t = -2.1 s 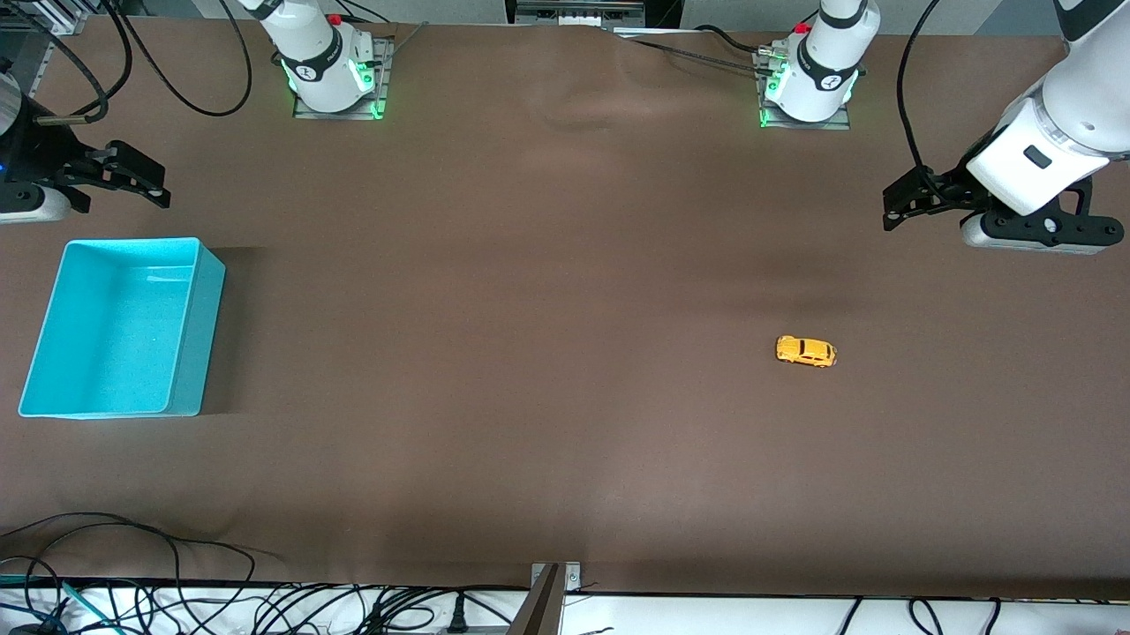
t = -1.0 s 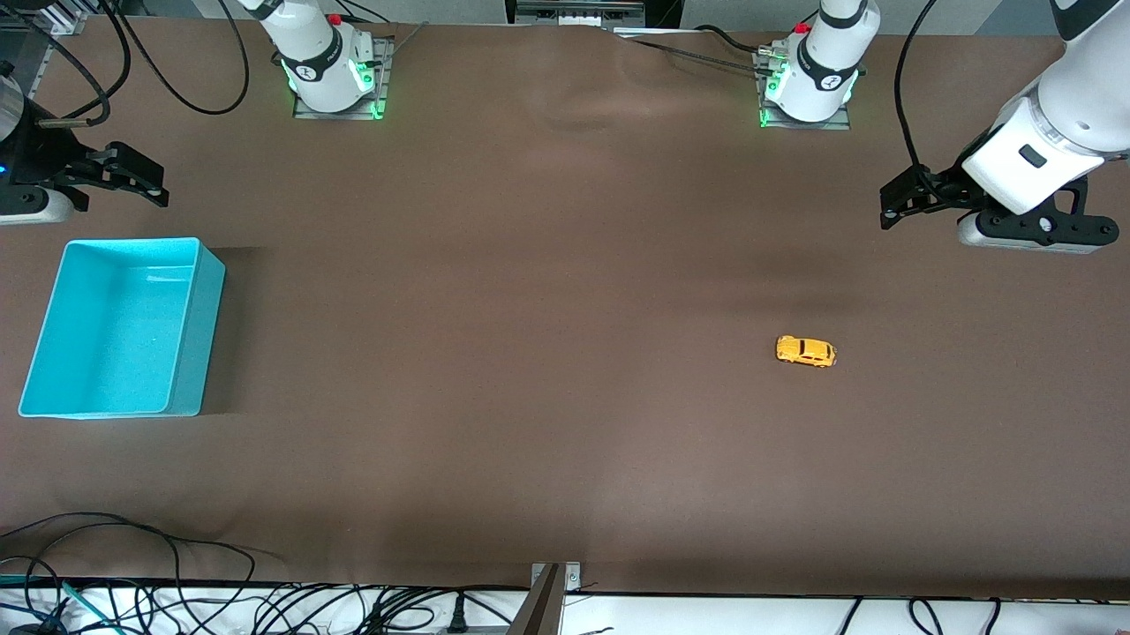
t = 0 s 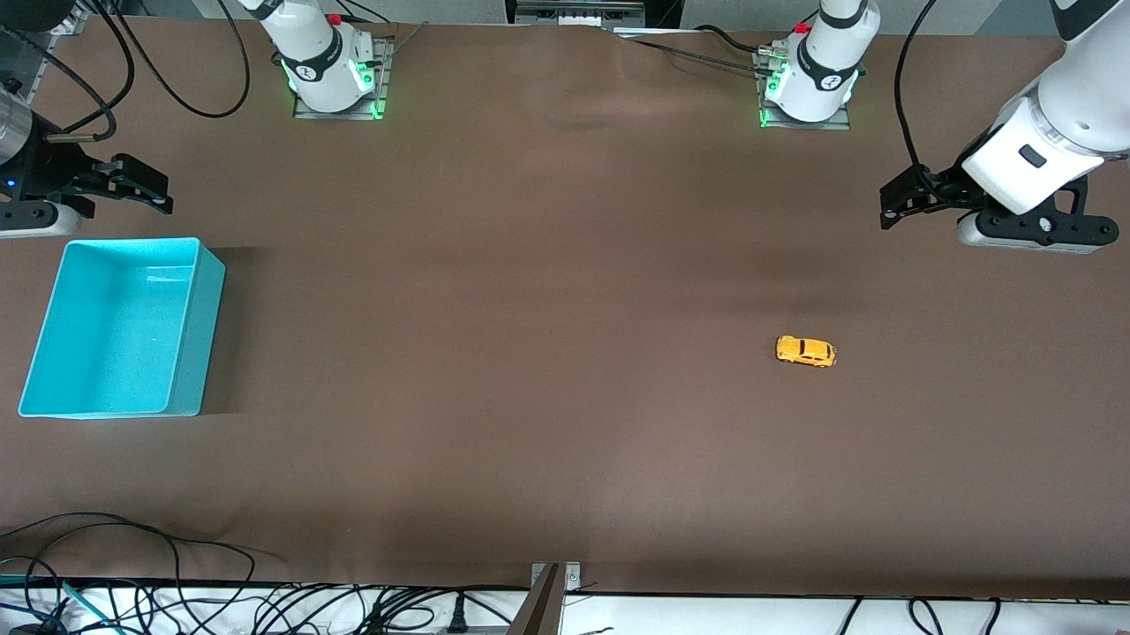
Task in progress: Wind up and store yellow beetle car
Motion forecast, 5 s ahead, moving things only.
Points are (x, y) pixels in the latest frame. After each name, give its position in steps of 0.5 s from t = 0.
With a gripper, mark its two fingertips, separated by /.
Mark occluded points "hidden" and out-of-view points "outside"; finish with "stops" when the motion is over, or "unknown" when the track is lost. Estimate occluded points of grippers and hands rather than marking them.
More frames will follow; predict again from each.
robot's left gripper: (886, 221)/(957, 227) (886, 221)/(957, 227) (886, 221)/(957, 227) (885, 221)/(955, 227) (885, 223)/(955, 228) (885, 222)/(955, 228) (880, 232)/(948, 237) (859, 255)/(923, 260) (840, 265)/(898, 287) (829, 296)/(868, 340) (821, 314)/(841, 363)
robot's right gripper: (99, 214)/(169, 209) (103, 219)/(172, 215) (100, 219)/(168, 215) (102, 221)/(170, 217) (108, 225)/(176, 221) (111, 229)/(178, 225) stops

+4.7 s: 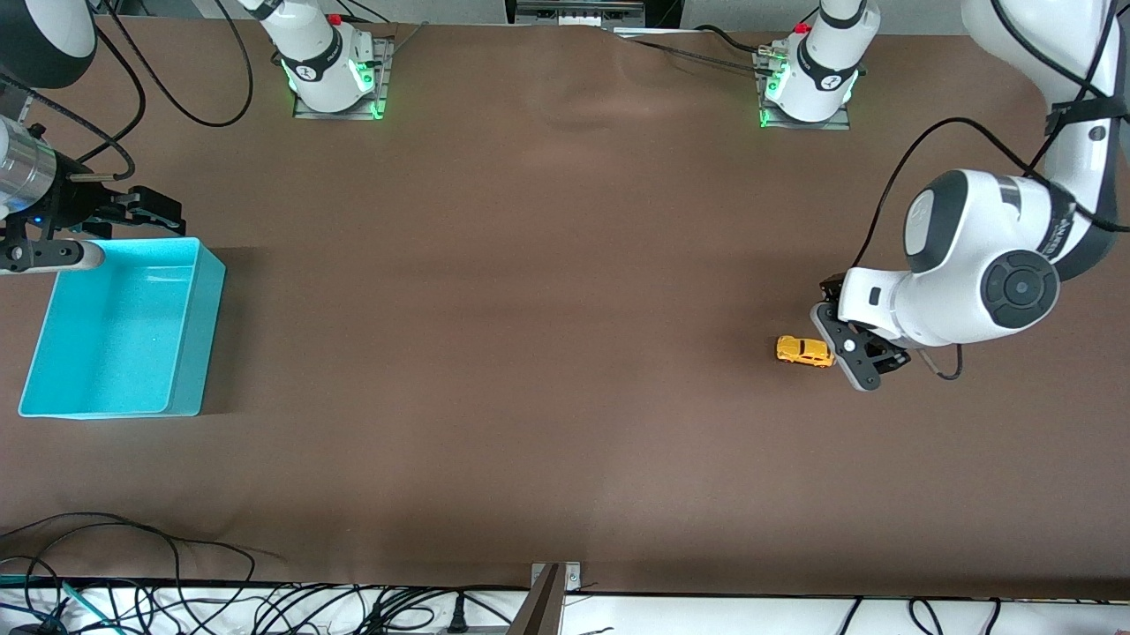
yellow beetle toy car: (805, 351) (805, 351) (805, 351) (804, 350) (801, 348) (821, 348) (864, 349) (898, 350) (922, 353) (930, 354) (822, 342)
robot's left gripper: (826, 303)/(856, 351) (820, 321)/(832, 370) (813, 327)/(819, 373) (807, 328)/(812, 367) (804, 337)/(806, 359) (810, 337)/(811, 359) (871, 340)/(872, 361) (904, 341)/(904, 362) (930, 344)/(930, 365) (938, 345)/(939, 366) (951, 331)/(950, 375)

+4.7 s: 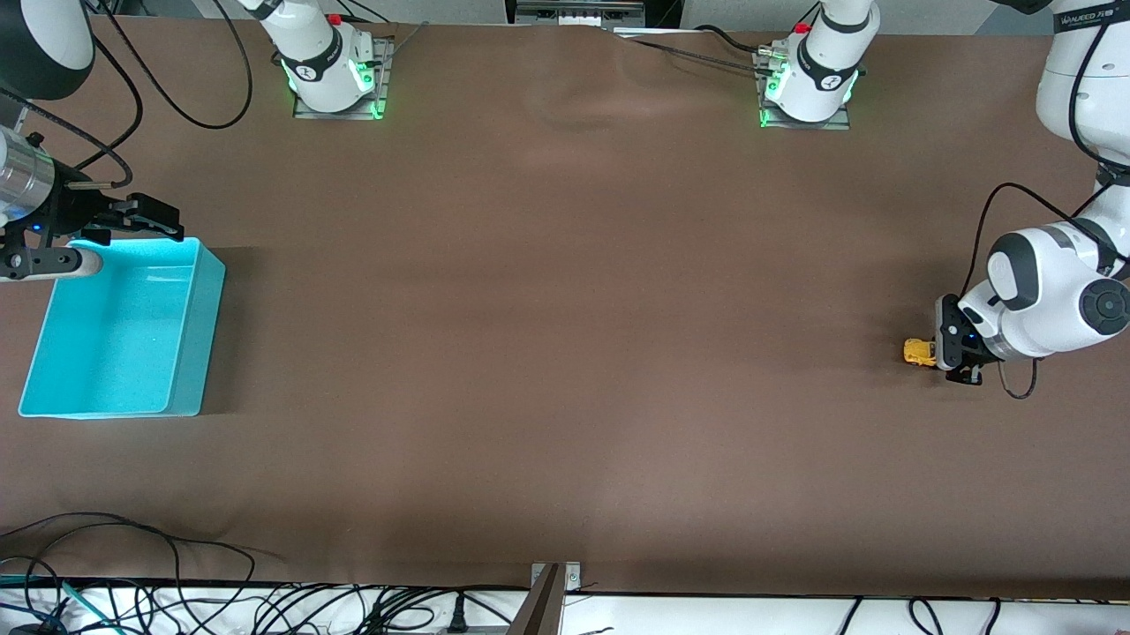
yellow beetle toy car: (932, 355) (743, 333) (554, 312) (412, 303) (279, 297) (263, 296) stops
robot's left gripper: (939, 342)/(940, 367) (960, 326)/(957, 376) (968, 305)/(975, 358) (979, 281)/(993, 336) (973, 273)/(996, 328) (934, 252)/(978, 299) (887, 220)/(952, 242) (918, 210)/(986, 222) (919, 210)/(988, 220) (934, 209)/(1005, 219) (937, 212)/(1009, 222)
robot's right gripper: (115, 240)/(181, 236) (115, 240)/(181, 236) (115, 241)/(181, 237) (121, 245)/(186, 239) (168, 266)/(225, 239) (209, 301)/(243, 255) (240, 302)/(268, 256) (235, 300)/(258, 254) (241, 299)/(260, 254) (241, 305)/(257, 261) (244, 313)/(257, 269)

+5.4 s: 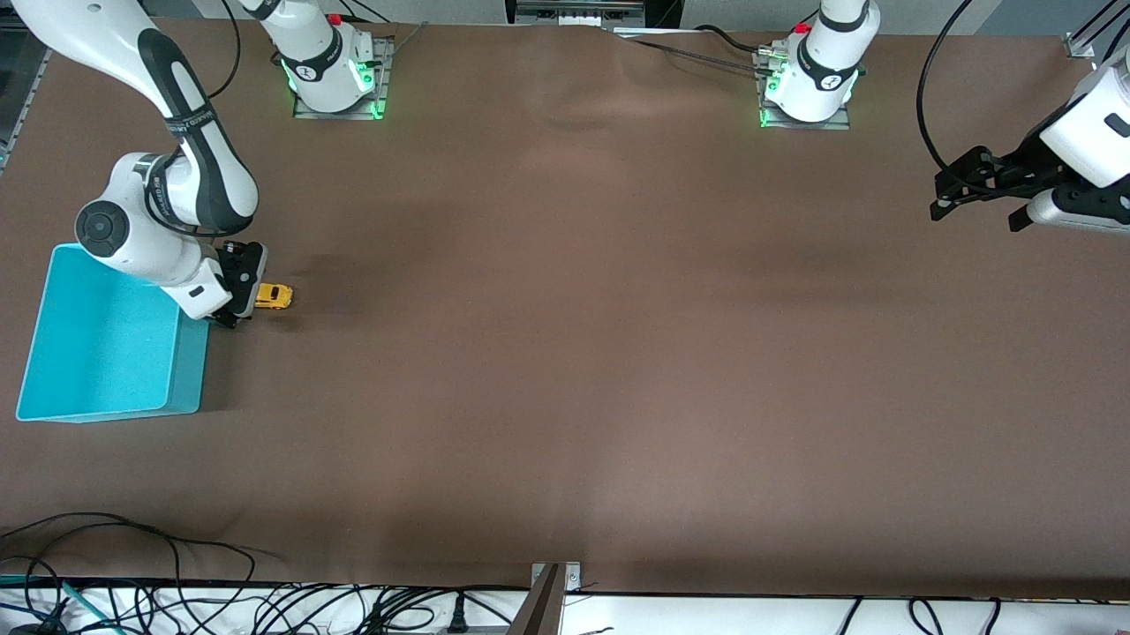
yellow beetle toy car: (263, 296) (262, 297) (262, 298) (257, 302) (237, 306) (186, 300) (137, 300) (124, 313) (129, 319) (136, 326) (140, 326)
robot's right gripper: (248, 315)/(260, 272) (256, 315)/(266, 273) (265, 306)/(269, 285) (257, 311)/(262, 290) (240, 316)/(245, 293) (183, 312)/(187, 286) (133, 308)/(135, 283) (127, 327)/(128, 303) (134, 332)/(135, 309) (141, 337)/(142, 315) (143, 338)/(144, 314)

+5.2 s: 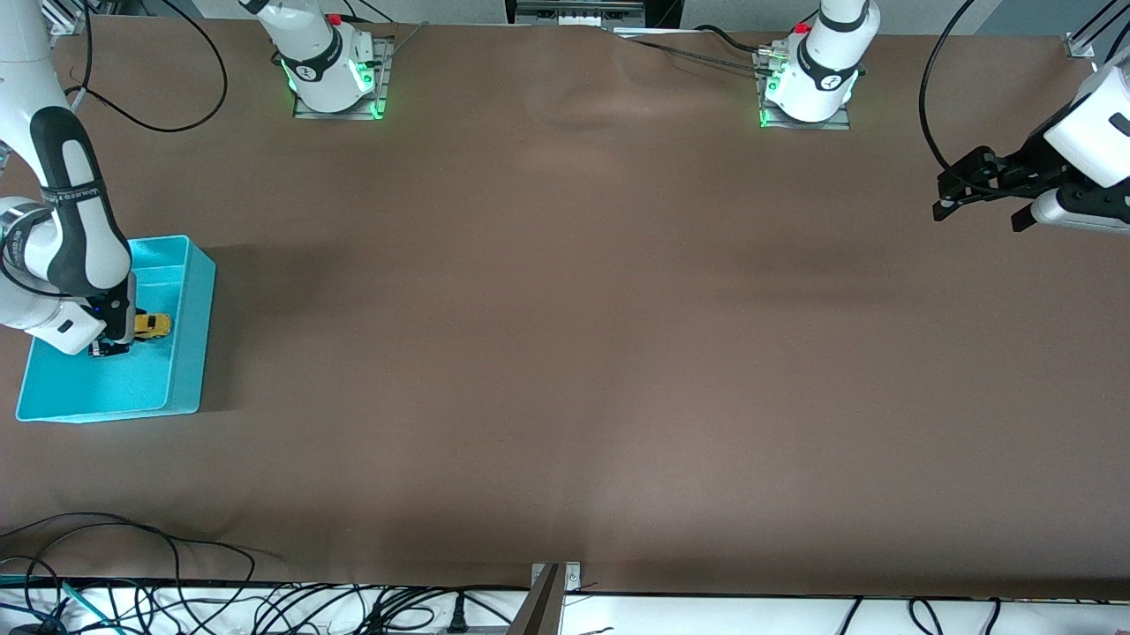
robot's right gripper: (144, 339)/(144, 314) (144, 343)/(144, 308) (127, 335)/(129, 294) (108, 323)/(118, 277) (118, 307)/(141, 261) (121, 305)/(155, 263) (137, 299)/(183, 264) (143, 278)/(201, 257) (149, 248)/(212, 241) (164, 223)/(228, 221) (168, 209)/(233, 208)

